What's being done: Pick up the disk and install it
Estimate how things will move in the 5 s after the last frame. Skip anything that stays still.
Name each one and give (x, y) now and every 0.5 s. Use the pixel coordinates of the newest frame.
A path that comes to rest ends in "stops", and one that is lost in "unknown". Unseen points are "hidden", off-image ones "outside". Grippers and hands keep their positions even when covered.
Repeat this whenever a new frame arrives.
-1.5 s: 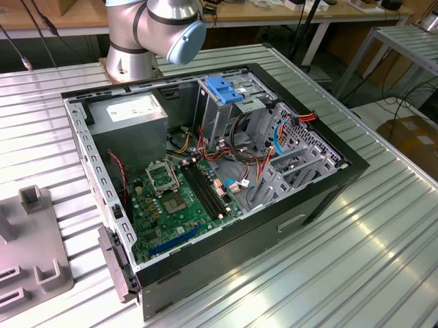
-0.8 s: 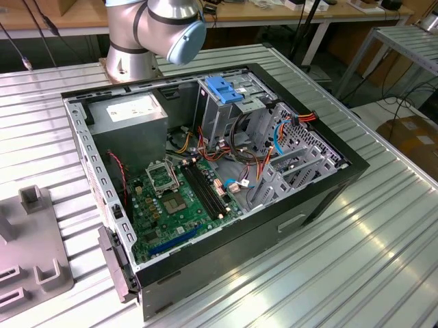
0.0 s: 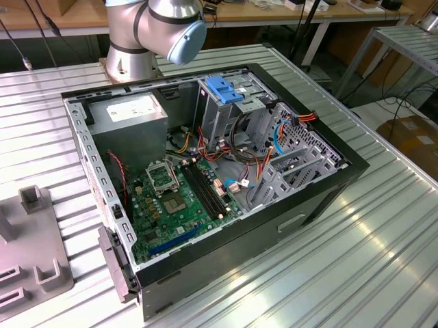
hard disk in blue caddy: hidden hidden hidden (3, 108) (5, 104) (6, 100) (8, 96) (9, 92) (10, 88) (11, 84) (12, 80)

